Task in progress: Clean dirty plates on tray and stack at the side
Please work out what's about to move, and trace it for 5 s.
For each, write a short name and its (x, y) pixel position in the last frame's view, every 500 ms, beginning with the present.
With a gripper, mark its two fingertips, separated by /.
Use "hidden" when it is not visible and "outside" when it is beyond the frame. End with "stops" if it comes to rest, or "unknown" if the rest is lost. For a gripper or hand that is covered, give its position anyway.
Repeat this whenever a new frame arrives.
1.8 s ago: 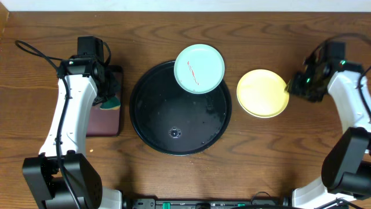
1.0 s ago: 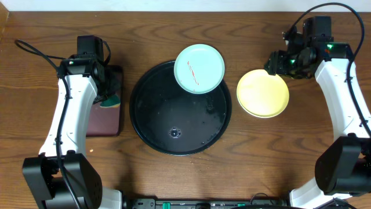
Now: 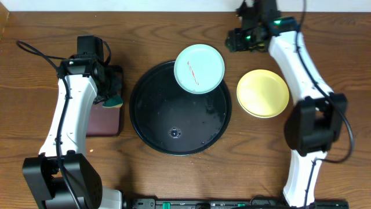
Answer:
mint green plate: (199, 69) (199, 69) (196, 70) (183, 91) (180, 106) stops
green and yellow sponge: (112, 95) (112, 95) (112, 95) (121, 93) (146, 94) (168, 102) (172, 107) (174, 108) (177, 107) (181, 105) (171, 102)
robot's left gripper: (107, 92)/(109, 91) (107, 92)/(109, 91) (107, 91)/(109, 91) (112, 88)/(114, 87) (144, 85)/(146, 84) (168, 102)/(169, 102) (184, 107)/(185, 107) (171, 111)/(173, 110) (171, 95)/(172, 94) (183, 102)/(185, 102) (164, 100)/(166, 99)
robot's right gripper: (226, 44)/(239, 43) (219, 58)/(221, 58) (220, 64)/(220, 64) (203, 90)/(203, 90) (203, 101)/(203, 101) stops

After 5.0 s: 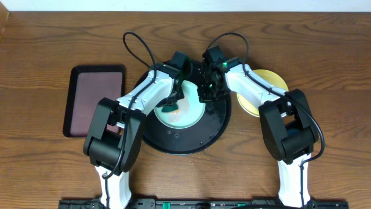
mint green plate: (180, 105) (179, 105) (179, 105) (179, 105) (179, 104) (178, 104) (178, 104) (178, 103) (180, 104) (188, 98) (197, 82)
green and yellow sponge: (171, 102) (174, 108) (178, 108) (181, 108) (183, 105) (172, 107) (176, 109) (152, 94) (125, 82) (109, 84) (107, 85)
robot's left gripper: (164, 100)/(166, 99) (175, 106)/(177, 106) (171, 103)/(172, 102) (170, 107)/(172, 107) (179, 102)/(181, 102) (172, 107)/(174, 107) (175, 107)/(177, 108) (154, 83)/(156, 83) (116, 80)/(118, 79) (103, 82)/(104, 82) (102, 82)/(103, 81)
robot's right gripper: (203, 101)/(203, 101) (203, 100)/(203, 100) (203, 101)/(203, 101) (203, 101)/(203, 101) (202, 100)/(202, 100) (202, 101)/(202, 101) (202, 101)/(202, 101) (202, 101)/(202, 101) (202, 101)/(202, 101) (218, 90)/(218, 90) (217, 75)/(217, 75)

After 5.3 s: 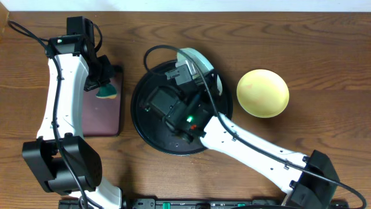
mint green plate: (199, 73) (202, 71) (203, 78) (231, 71) (274, 88) (264, 93) stops
green and yellow sponge: (107, 85) (107, 85) (107, 85) (107, 85) (107, 85) (106, 85) (104, 84) (99, 88) (98, 91) (99, 95) (100, 96)
robot's left gripper: (102, 82)/(103, 81) (102, 82)/(103, 81) (102, 82)/(104, 81) (102, 82)/(104, 81) (102, 82)/(104, 82) (102, 82)/(103, 81) (101, 80)/(103, 79) (93, 89)/(95, 89) (94, 92)/(102, 90) (78, 84)/(100, 80) (52, 70)/(79, 62)
robot's right gripper: (215, 71)/(215, 71) (216, 70)/(216, 70) (215, 80)/(215, 80) (261, 70)/(261, 70) (302, 93)/(302, 93) (290, 97)/(294, 98) (276, 78)/(294, 83) (254, 72)/(274, 74) (251, 73)/(270, 74) (254, 68)/(277, 69) (309, 48)/(354, 54)

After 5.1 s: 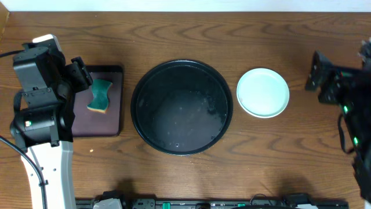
robot's left gripper: (52, 70)/(79, 62) (52, 70)/(79, 62) (52, 70)/(79, 62) (52, 70)/(79, 62) (52, 70)/(79, 62) (52, 70)/(79, 62) (52, 70)/(79, 62) (52, 70)/(79, 62) (52, 70)/(79, 62) (54, 73)/(81, 65) (57, 76)/(84, 68)
robot's right gripper: (315, 54)/(362, 60) (318, 80)/(365, 86) (289, 85)/(329, 83) (271, 114)/(304, 110) (268, 119)/(299, 116) stops

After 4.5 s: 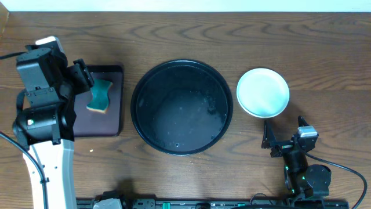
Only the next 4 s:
robot's left gripper: (54, 73)/(81, 65) (57, 76)/(84, 68) (48, 80)/(77, 71) (50, 107)/(80, 97) (74, 112)/(100, 106) (88, 123)/(111, 117) stops

